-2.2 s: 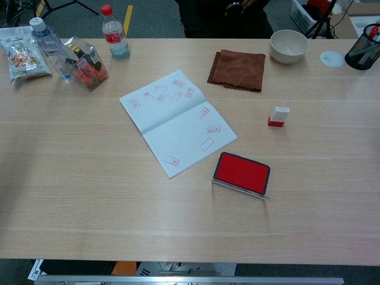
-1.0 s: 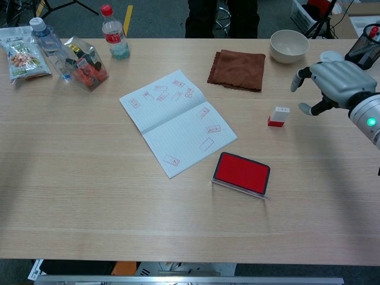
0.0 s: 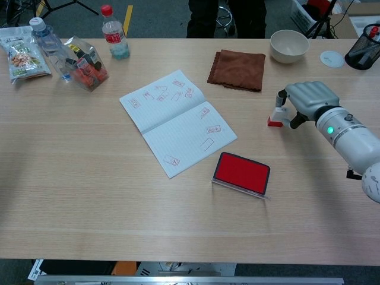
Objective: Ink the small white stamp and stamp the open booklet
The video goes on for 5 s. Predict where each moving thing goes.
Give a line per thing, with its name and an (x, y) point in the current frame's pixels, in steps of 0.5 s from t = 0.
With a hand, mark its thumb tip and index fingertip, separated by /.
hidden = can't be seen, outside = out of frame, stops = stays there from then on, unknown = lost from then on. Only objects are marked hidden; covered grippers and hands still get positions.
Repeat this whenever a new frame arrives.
small white stamp with red base: (277, 117) (277, 117) (273, 116) (243, 129) (242, 154) (240, 160) (238, 163) (238, 163) (237, 159) (222, 140) (204, 130)
robot hand: (283, 121)/(278, 108) (277, 121)/(274, 110) (271, 119)/(268, 110) (243, 133)/(238, 125) (242, 160)/(235, 153) (240, 166)/(233, 159) (238, 168)/(231, 162) (237, 168)/(231, 162) (237, 165)/(231, 158) (222, 144)/(216, 137) (204, 134)/(198, 126)

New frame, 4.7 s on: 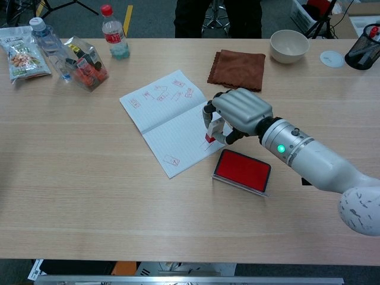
small white stamp with red base: (215, 130) (197, 130) (191, 132) (192, 132) (192, 131) (197, 117) (220, 118) (247, 122) (261, 126) (261, 129) (259, 130)
robot hand: (214, 135)/(208, 127) (197, 134)/(191, 126) (189, 136)/(184, 128) (190, 135)/(185, 127) (191, 134)/(186, 126) (197, 123)/(190, 114) (219, 123)/(213, 115) (246, 128)/(240, 119) (260, 132)/(254, 124) (261, 134)/(255, 126) (261, 132)/(253, 122)
human hand on the left: outside outside outside outside outside outside outside outside (230, 3)/(229, 8) (230, 5)/(231, 10) (238, 10)/(241, 17)
human hand on the right: outside outside outside outside outside outside outside outside (234, 3)/(235, 8) (233, 13)/(235, 20) (238, 26)/(242, 34)

